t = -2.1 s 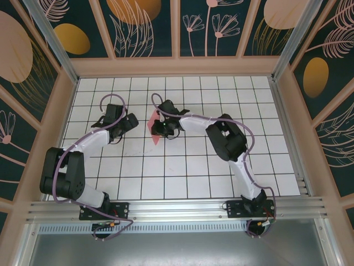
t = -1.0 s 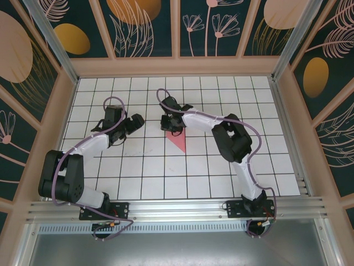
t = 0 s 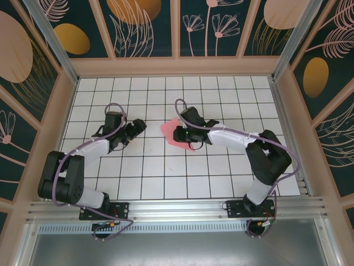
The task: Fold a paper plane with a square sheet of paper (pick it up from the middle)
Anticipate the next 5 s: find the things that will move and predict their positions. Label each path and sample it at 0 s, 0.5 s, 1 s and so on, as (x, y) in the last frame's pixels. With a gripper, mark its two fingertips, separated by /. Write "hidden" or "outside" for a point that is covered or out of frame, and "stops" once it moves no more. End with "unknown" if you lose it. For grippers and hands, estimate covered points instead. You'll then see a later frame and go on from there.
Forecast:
pink folded paper: (175, 134) (177, 134) (178, 134) stops
robot's left gripper: (134, 135)/(144, 126) (145, 136)/(154, 128) (156, 139)/(164, 131) (165, 142)/(172, 135) (172, 141)/(177, 136) (175, 140)/(178, 137) (178, 138)/(178, 138) (178, 137)/(178, 137) (178, 137)/(178, 137) (178, 136)/(178, 135) (176, 134)/(179, 131)
robot's right gripper: (175, 137)/(179, 137) (180, 135)/(183, 136) (185, 139)/(187, 140) (187, 138)/(189, 140) (188, 138)/(190, 140) (188, 138)/(190, 140) (187, 131)/(193, 132) (186, 145)/(193, 140) (183, 147)/(188, 140) (183, 141)/(186, 138) (183, 140)/(183, 139)

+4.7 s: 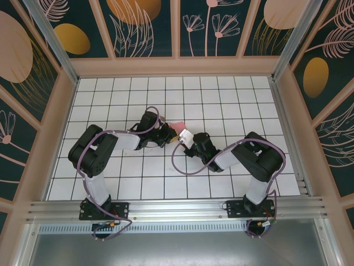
robot's left gripper: (178, 136)/(178, 136) (170, 129)/(174, 123) (163, 133)/(168, 128) (170, 132)/(173, 129) (173, 135)/(176, 132) (175, 136)/(178, 133) (176, 136)/(179, 134) (177, 138)/(179, 136) stops
robot's right gripper: (183, 140)/(185, 138) (184, 139)/(184, 139) (182, 137)/(183, 137) (181, 138)/(181, 138) (182, 137)/(183, 137) (182, 139)/(182, 139) (182, 142)/(182, 142) (182, 142)/(182, 143) (182, 142)/(182, 143) (182, 142)/(185, 142) (185, 146)/(186, 146)

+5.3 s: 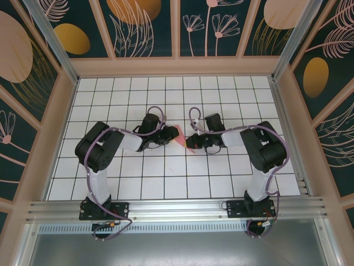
robot's left gripper: (176, 136)/(180, 134) (177, 136)/(180, 134) (179, 139)/(182, 137) (180, 140)/(182, 138) (179, 140)/(181, 139) (179, 140)/(181, 139) (180, 139)/(183, 137) (182, 143)/(184, 142) stops
robot's right gripper: (185, 145)/(185, 145) (185, 145)/(185, 145) (185, 145)/(185, 146) (185, 145)/(185, 145) (185, 145)/(185, 145) (186, 147)/(186, 147) (186, 146)/(187, 146) (186, 146)/(187, 146) (186, 145)/(187, 146) (189, 148)/(189, 148) (190, 144)/(192, 145)

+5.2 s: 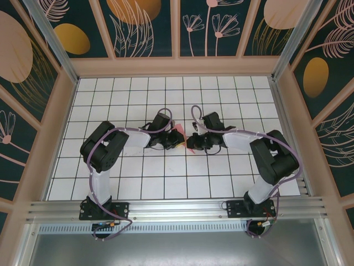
robot's left gripper: (182, 143)/(184, 141) (182, 142)/(184, 141) (182, 142)/(184, 141) (182, 142)/(184, 141) (182, 143)/(184, 141) (182, 142)/(184, 141) (182, 142)/(184, 141) (182, 138)/(185, 137) (179, 134)/(184, 133) (178, 134)/(183, 133) (172, 129)/(177, 128)
robot's right gripper: (187, 146)/(188, 146) (189, 148)/(189, 149) (189, 149)/(189, 149) (190, 151)/(190, 151) (192, 151)/(192, 151) (196, 155)/(197, 155) (187, 145)/(188, 145) (189, 148)/(190, 148) stops

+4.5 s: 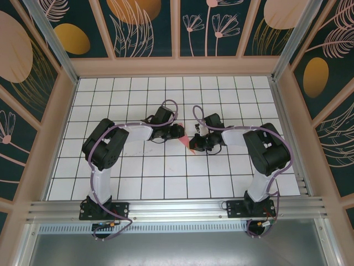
pink folded paper: (181, 135) (181, 135) (181, 135) (182, 136) (183, 136) (183, 136) (183, 136) (190, 131) (195, 129) (195, 141) (194, 142)
robot's left gripper: (178, 134)/(183, 133) (173, 129)/(177, 128) (162, 121)/(167, 120) (155, 115)/(163, 112) (169, 135)/(180, 130) (177, 137)/(185, 133) (175, 140)/(179, 137) (178, 137)/(178, 136) (189, 130)/(189, 130) (189, 141)/(189, 141) (187, 142)/(188, 142)
robot's right gripper: (190, 148)/(190, 148) (190, 148)/(190, 148) (191, 149)/(191, 149) (190, 137)/(195, 139) (204, 132)/(216, 137) (208, 134)/(219, 139) (208, 134)/(219, 139) (208, 133)/(219, 138) (204, 126)/(213, 130) (196, 139)/(202, 141) (195, 141)/(202, 143)

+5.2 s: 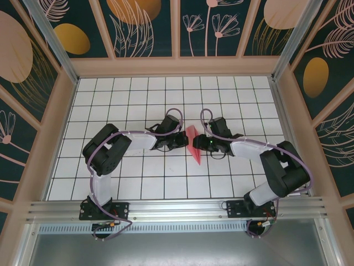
pink folded paper: (194, 142) (194, 142) (194, 142) (196, 142) (198, 140) (198, 139) (195, 137) (190, 127) (183, 118) (180, 115) (180, 114)
robot's left gripper: (187, 142)/(188, 142) (187, 143)/(187, 143) (187, 143)/(188, 143) (187, 143)/(188, 143) (181, 139)/(188, 137) (159, 132)/(171, 126) (148, 133)/(164, 125) (134, 132)/(150, 122) (127, 138)/(143, 128) (127, 138)/(143, 128) (124, 120)/(142, 111)
robot's right gripper: (194, 143)/(200, 145) (194, 143)/(200, 144) (192, 150)/(199, 151) (192, 151)/(198, 152) (198, 147)/(199, 147) (200, 145)/(202, 145) (196, 143)/(198, 143) (189, 127)/(189, 127) (182, 119)/(183, 119) (180, 121)/(183, 121) (180, 100)/(193, 102)

